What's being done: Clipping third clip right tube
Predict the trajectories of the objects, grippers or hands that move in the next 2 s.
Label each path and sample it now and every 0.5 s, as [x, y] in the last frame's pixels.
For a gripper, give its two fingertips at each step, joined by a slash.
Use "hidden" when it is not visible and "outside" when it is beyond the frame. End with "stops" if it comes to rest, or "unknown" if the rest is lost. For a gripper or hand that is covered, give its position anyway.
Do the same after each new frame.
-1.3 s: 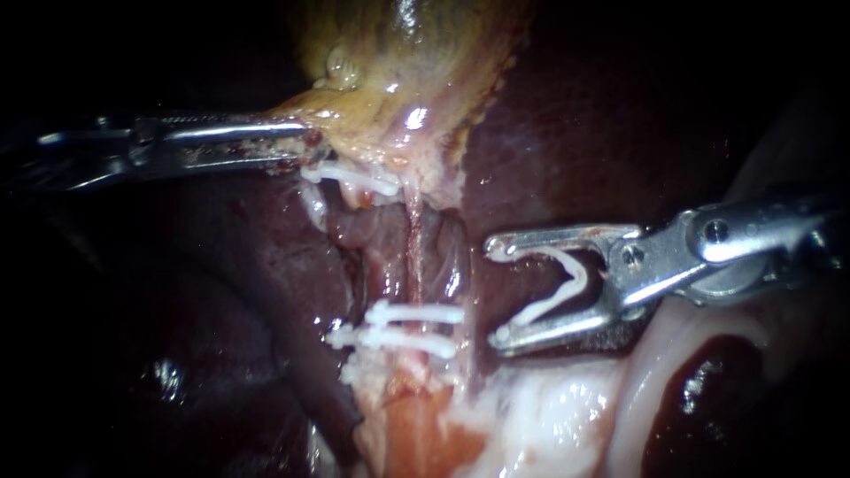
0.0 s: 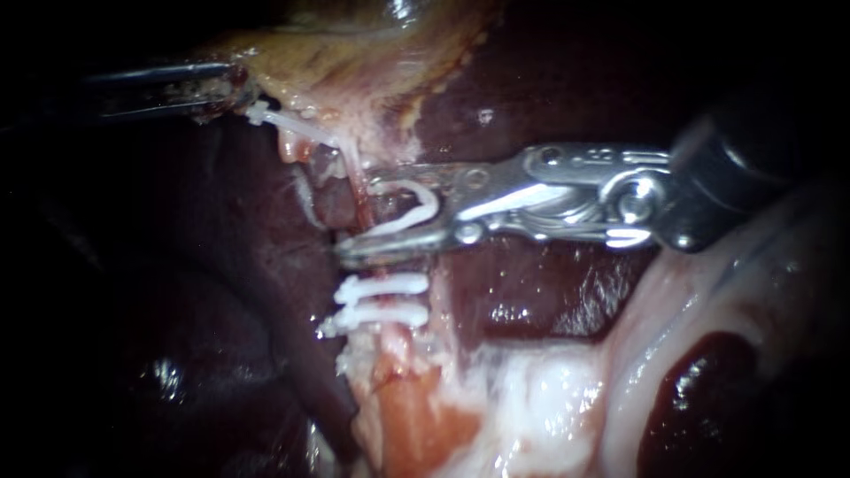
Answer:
white surgical clip: [396, 211] [351, 224] [345, 221] [348, 213] [351, 204]
right gripper: [365, 178]/[336, 252] [301, 193]/[280, 273] [287, 198]/[272, 262] [286, 199]/[278, 243] [284, 200]/[283, 223]

